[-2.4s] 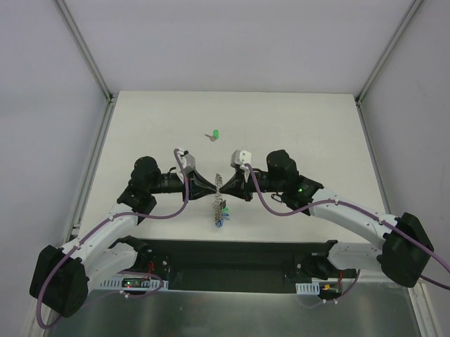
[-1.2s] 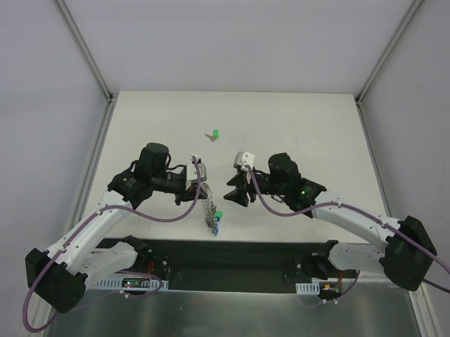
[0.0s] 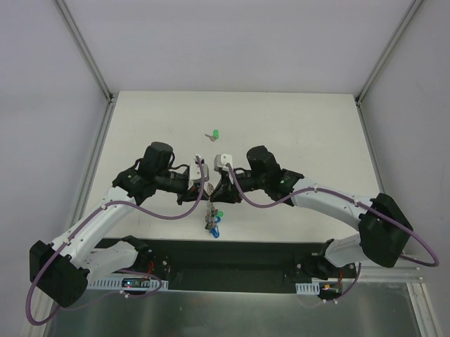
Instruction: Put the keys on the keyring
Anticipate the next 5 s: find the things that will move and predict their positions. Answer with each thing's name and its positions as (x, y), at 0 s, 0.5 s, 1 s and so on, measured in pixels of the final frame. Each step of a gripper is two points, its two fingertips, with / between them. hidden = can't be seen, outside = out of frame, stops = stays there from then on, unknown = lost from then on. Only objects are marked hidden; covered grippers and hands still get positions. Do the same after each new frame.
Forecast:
robot's right gripper: (210, 200)/(210, 197) (212, 200)/(212, 200) (213, 197)/(213, 197) (213, 196)/(213, 196) (218, 196)/(220, 184) (265, 187)/(275, 183) (283, 198)/(288, 198) (282, 201)/(285, 201) (281, 198)/(285, 198) (283, 200)/(283, 200) (284, 195)/(284, 195)

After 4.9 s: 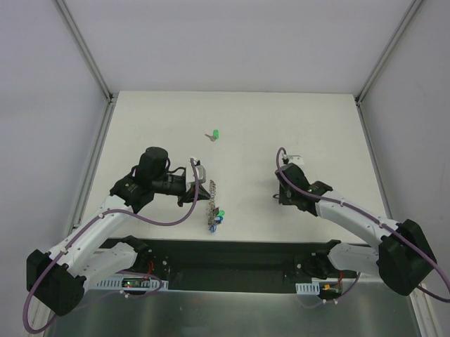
key with black tag: (279, 198) (285, 202) (275, 199) (261, 195) (254, 193) hidden hidden hidden hidden hidden hidden
robot's right gripper: (284, 196)/(284, 196) (293, 199)/(293, 199) (275, 198)/(275, 198) (257, 192)/(257, 192) (249, 192)/(250, 192) (249, 188)/(251, 186) (253, 197)/(256, 195) (248, 191)/(252, 189) (251, 194)/(253, 193) stops

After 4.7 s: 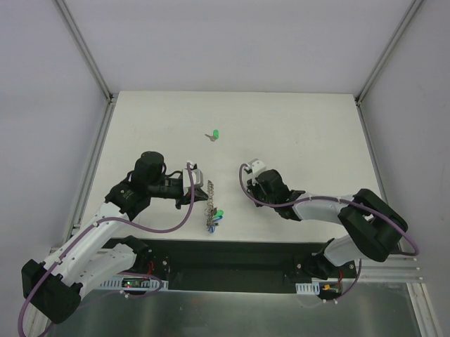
key with black tag: hidden hidden hidden (236, 195) (229, 199) (222, 202) (219, 203) stops
robot's right gripper: (250, 194)/(252, 193) (250, 193)/(250, 193) (251, 191)/(251, 191) (242, 184)/(242, 184) (231, 197)/(231, 197) (227, 195)/(227, 195) (226, 196)/(226, 196) stops

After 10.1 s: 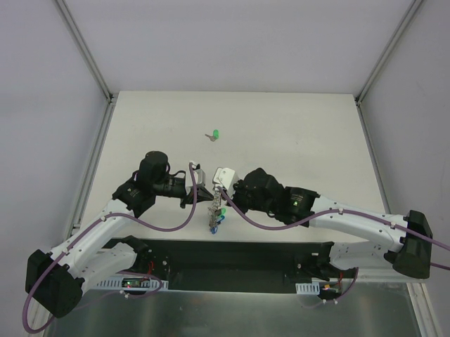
metal keyring disc with tagged keys: (215, 206) (215, 206) (215, 206) (215, 206) (215, 206) (215, 206) (215, 206) (217, 207) (213, 201) (199, 196) (198, 199)
key with black tag: (220, 197) (220, 197) (219, 197) (219, 197) (219, 196) (219, 196) (217, 197) (220, 193) (242, 197) hidden (258, 196)
robot's left gripper: (215, 196)/(215, 197) (215, 196)/(215, 197) (215, 196)/(215, 197) (215, 196)/(215, 197) (215, 196)/(215, 197) (215, 196)/(215, 197) (215, 197)/(215, 197) (216, 200)/(216, 200) (213, 193)/(213, 194) (198, 189)/(198, 189) (195, 191)/(195, 192)
robot's right gripper: (223, 198)/(223, 198) (223, 198)/(223, 198) (222, 199)/(222, 199) (223, 197)/(223, 197) (223, 197)/(223, 197) (222, 197)/(222, 197) (220, 200)/(220, 200) (221, 196)/(221, 196) (240, 194)/(240, 194) (274, 202)/(274, 202) (256, 196)/(256, 196)

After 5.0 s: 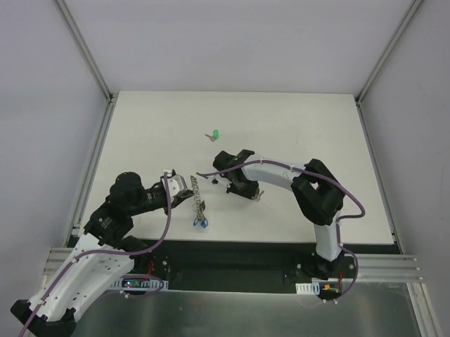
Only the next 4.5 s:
metal keyring disc with tagged keys: (198, 199) (196, 201) (197, 201) (197, 201) (197, 201) (198, 201) (198, 201) (198, 201) (202, 205) (207, 209)
key with black tag: (258, 196) (255, 195) (256, 196) hidden hidden hidden hidden hidden (236, 189) (226, 199)
robot's left gripper: (195, 191)/(195, 192) (195, 191)/(195, 192) (195, 192)/(195, 192) (196, 192)/(196, 192) (196, 192)/(196, 192) (196, 192)/(196, 192) (196, 192)/(197, 193) (198, 194)/(198, 194) (200, 198)/(200, 199) (206, 201)/(206, 202)
robot's right gripper: (255, 196)/(255, 196) (247, 198)/(249, 193) (252, 196)/(255, 191) (251, 197)/(254, 192) (249, 196)/(251, 193) (250, 197)/(251, 196) (250, 196)/(250, 196) (246, 192)/(246, 192) (234, 185)/(234, 185) (226, 197)/(226, 197)

